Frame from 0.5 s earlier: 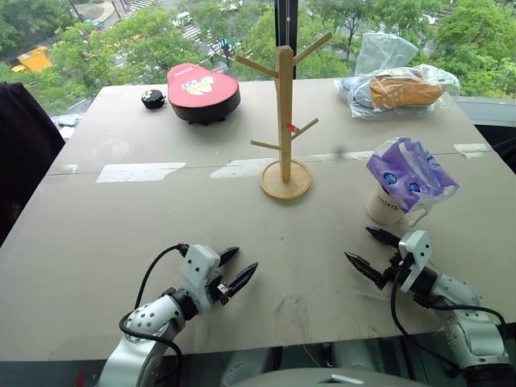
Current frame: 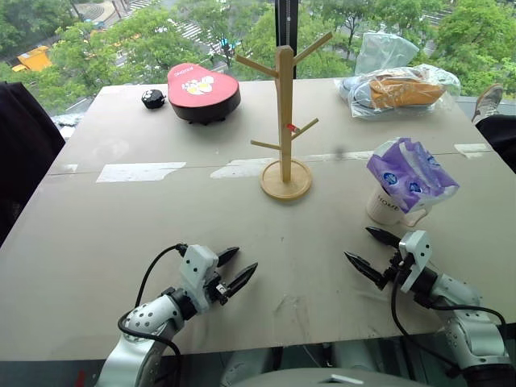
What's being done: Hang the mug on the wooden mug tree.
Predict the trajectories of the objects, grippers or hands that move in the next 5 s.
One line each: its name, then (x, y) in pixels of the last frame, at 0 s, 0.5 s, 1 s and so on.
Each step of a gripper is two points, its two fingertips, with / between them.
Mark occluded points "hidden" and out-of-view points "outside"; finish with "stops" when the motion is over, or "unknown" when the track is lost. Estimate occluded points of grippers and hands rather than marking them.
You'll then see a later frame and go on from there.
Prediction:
purple tissue pack: (412, 173) (415, 174) (418, 175) (418, 174) (416, 173) (415, 175) (414, 172) (477, 148) (493, 193) (489, 191) (489, 191)
left gripper: (239, 248)/(258, 263) (260, 231)/(276, 252) (280, 215)/(293, 242) (296, 194)/(309, 224) (304, 176)/(317, 209) (303, 174)/(316, 208) (304, 173)/(317, 206) (321, 166)/(333, 203) (335, 164)/(347, 199) (331, 187)/(340, 220) (327, 195)/(335, 228)
right gripper: (344, 252)/(365, 227) (355, 210)/(383, 182) (366, 169)/(400, 136) (392, 161)/(430, 138) (403, 175)/(439, 161) (416, 176)/(431, 170) (418, 171)/(425, 168) (492, 138)/(496, 134) (502, 149)/(514, 142) (438, 223)/(465, 214) (414, 217)/(437, 211)

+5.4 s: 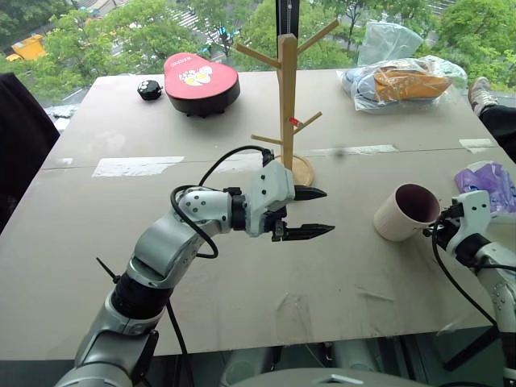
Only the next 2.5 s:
pale pink HOME mug: (408, 212) (366, 188) (302, 159) (279, 147) (270, 149) (282, 152)
left gripper: (327, 193)/(335, 227) (289, 186)/(306, 208) (245, 181)/(264, 198) (240, 179)/(258, 196) (239, 179)/(258, 196) (247, 196)/(265, 214)
right gripper: (421, 219)/(425, 215) (383, 183)/(386, 179) (318, 146)/(320, 141) (295, 135)/(297, 130) (286, 135)/(301, 111) (333, 197)/(353, 176)

